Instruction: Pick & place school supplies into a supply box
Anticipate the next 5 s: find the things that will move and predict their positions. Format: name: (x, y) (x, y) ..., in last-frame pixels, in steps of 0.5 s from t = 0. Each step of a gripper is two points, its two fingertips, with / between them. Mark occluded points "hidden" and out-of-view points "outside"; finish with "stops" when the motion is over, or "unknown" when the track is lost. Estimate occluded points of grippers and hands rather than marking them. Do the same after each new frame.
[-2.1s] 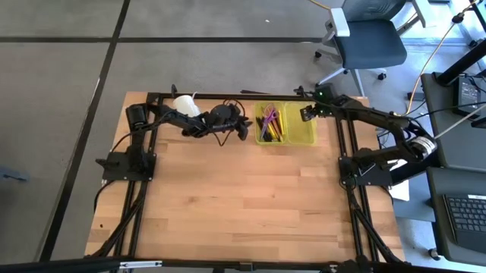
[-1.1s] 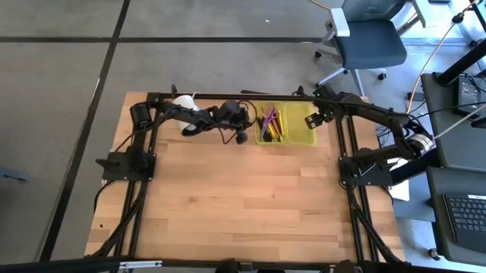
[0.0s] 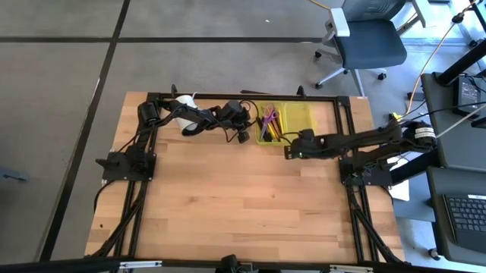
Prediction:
yellow-green plastic supply box: (286, 124) (285, 123) (285, 120) (285, 118) (285, 116) (278, 114) (268, 116) (268, 125) (270, 129) (270, 134) (270, 134)
robot's right gripper: (292, 149)/(300, 148) (293, 146)/(301, 145) (292, 141)/(300, 140) (294, 137)/(302, 136) (295, 134)/(303, 131) (288, 132)/(295, 127) (277, 137)/(279, 130) (263, 149)/(264, 140) (264, 154)/(266, 145) (265, 140)/(270, 133) (270, 137)/(275, 130)

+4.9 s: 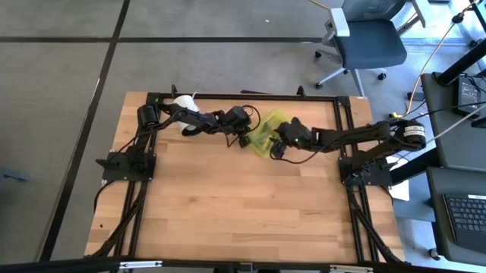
yellow-green plastic supply box: (270, 134) (270, 134) (271, 137) (274, 140) (279, 143) stops
robot's left gripper: (249, 133)/(249, 133) (250, 133)/(250, 133) (253, 141)/(253, 141) (256, 148)/(256, 148) (263, 154)/(263, 154) (246, 137)/(246, 137) (206, 138)/(206, 138) (192, 135)/(192, 135) (187, 133)/(187, 133) stops
robot's right gripper: (270, 139)/(275, 132) (271, 134)/(275, 127) (271, 137)/(275, 130) (271, 143)/(274, 135) (276, 137)/(278, 128) (288, 148)/(290, 139) (303, 155)/(304, 146) stops

